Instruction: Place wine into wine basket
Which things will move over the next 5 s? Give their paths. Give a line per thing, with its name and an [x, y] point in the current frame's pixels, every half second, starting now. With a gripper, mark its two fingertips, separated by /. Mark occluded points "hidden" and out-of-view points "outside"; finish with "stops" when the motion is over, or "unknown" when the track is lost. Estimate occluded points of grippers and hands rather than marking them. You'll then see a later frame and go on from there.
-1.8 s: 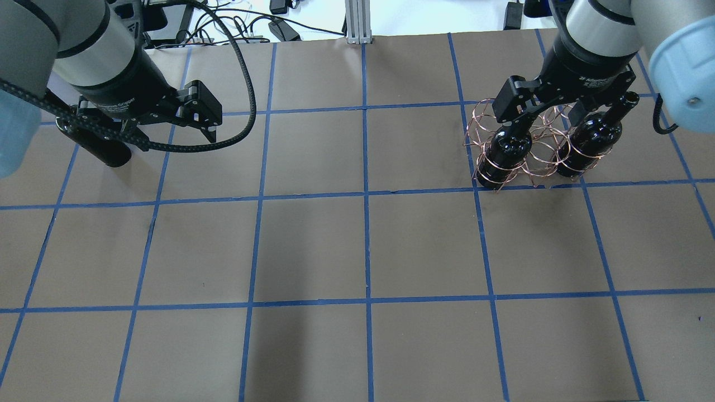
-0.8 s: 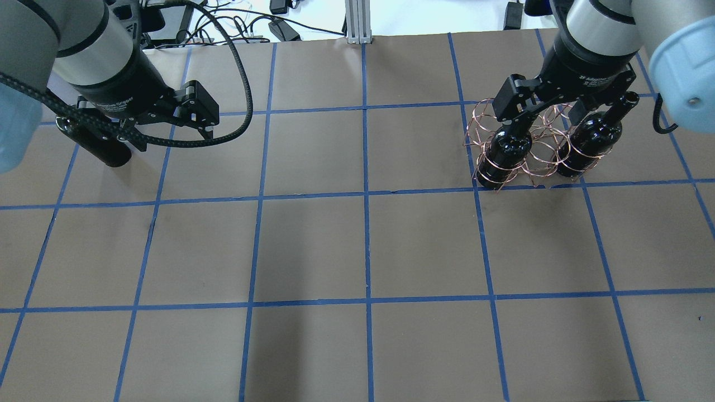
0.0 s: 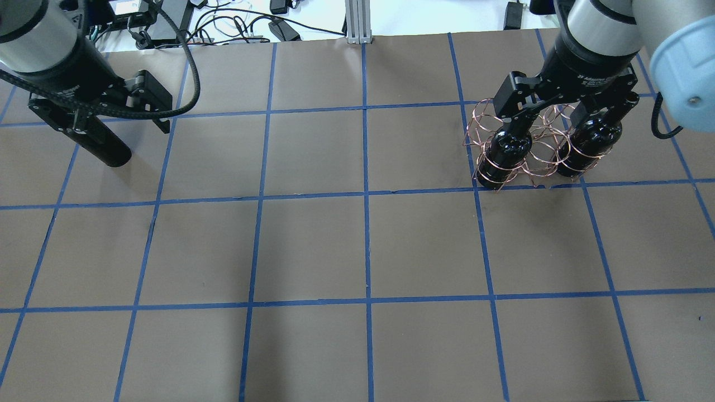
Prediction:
dark wine bottle: [88, 132] [88, 132] [88, 132] [88, 132] [88, 132] [88, 132] [88, 132] [88, 132] [106, 127] [128, 120] [161, 123]
robot's left gripper: [104, 137]/[164, 128] [30, 110]/[87, 107] [10, 91]/[60, 91] [13, 92]/[57, 91] [22, 97]/[64, 96] [35, 99]/[70, 98] [40, 100]/[70, 100] [48, 105]/[68, 104] [51, 105]/[65, 105] [65, 86]/[80, 86] [126, 90]/[142, 88]

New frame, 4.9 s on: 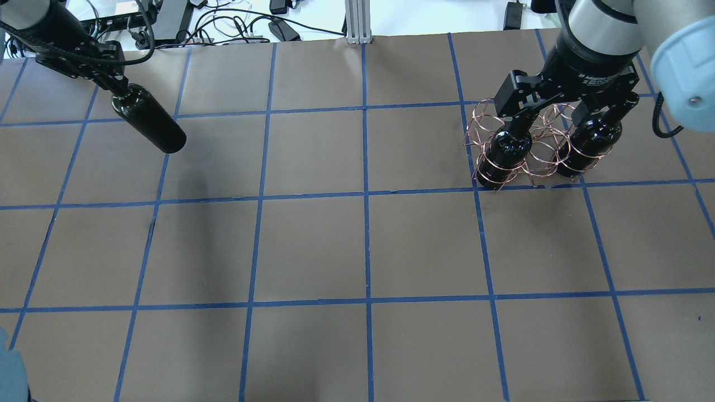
dark wine bottle: [145, 115] [206, 144] [253, 170] [271, 190] [290, 210] [295, 217] [296, 220] [295, 219] [295, 219] hidden hidden
robot's left gripper: [107, 85]/[123, 84] [186, 112]/[202, 109] [229, 147]/[246, 144] [259, 177]/[276, 174] [270, 188]/[287, 186] [273, 192]/[290, 190] [245, 177]/[294, 170] [169, 121]/[226, 110] [88, 107]/[149, 99] [46, 114]/[107, 108] [47, 120]/[108, 115]
robot's right gripper: [510, 125]/[573, 121] [510, 126]/[573, 121] [511, 125]/[573, 121] [511, 125]/[574, 120] [511, 125]/[574, 120] [511, 125]/[574, 120] [511, 125]/[574, 120] [490, 121]/[555, 121] [355, 148]/[419, 153] [249, 192]/[307, 200] [241, 209]/[295, 215]

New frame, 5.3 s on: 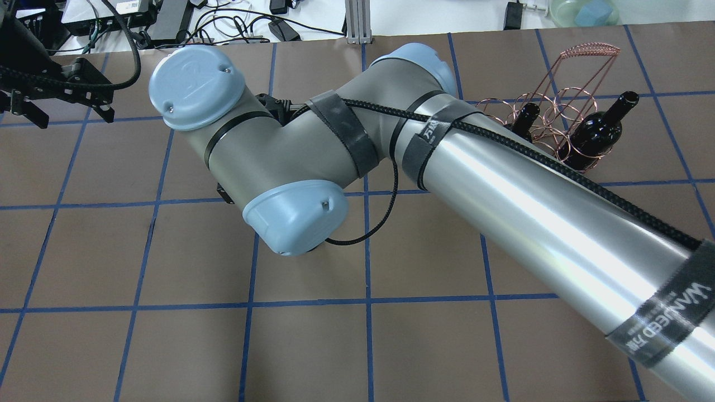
dark wine bottle: hidden [295, 219] [295, 219] [295, 219] [293, 217] [289, 214] [379, 193] [515, 175] [573, 147] [577, 116] [569, 102]
robot's left gripper: [48, 122]/[109, 117] [49, 127]/[110, 121] [49, 130]/[110, 125] [50, 132]/[110, 126] [50, 133]/[111, 128] [50, 134]/[110, 129] [57, 133]/[118, 127] [99, 134]/[159, 121] [149, 147]/[209, 133] [158, 150]/[218, 137] [157, 149]/[217, 136]
robot's right gripper: [261, 203]/[312, 204] [266, 190]/[318, 193] [265, 192]/[314, 195] [268, 192]/[307, 194] [272, 197]/[295, 198] [275, 193]/[293, 195] [360, 161]/[381, 161] [521, 136]/[546, 132] [601, 112]/[625, 106] [597, 73]/[619, 67] [586, 61]/[606, 55]

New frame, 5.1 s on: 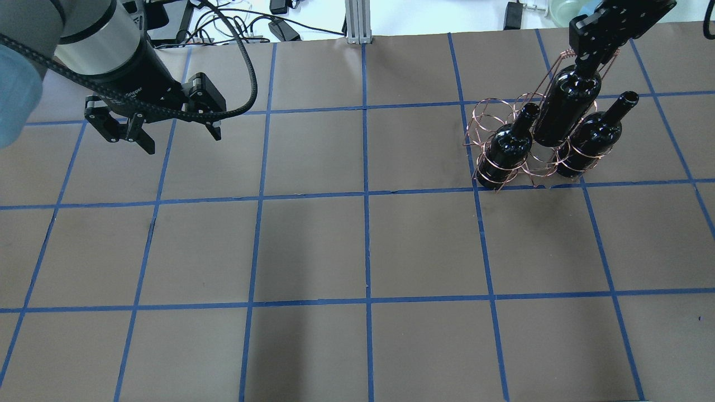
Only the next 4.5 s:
dark wine bottle: [567, 102] [567, 105] [565, 110] [562, 116] [558, 124] [554, 134] stops
robot's right gripper: [586, 62]/[605, 56] [585, 65]/[604, 59] [584, 70]/[603, 64] [580, 78]/[598, 71] [572, 87]/[588, 81] [566, 100]/[582, 94] [564, 106]/[580, 100] [563, 71]/[616, 57] [495, 86]/[561, 78] [467, 111]/[533, 107]

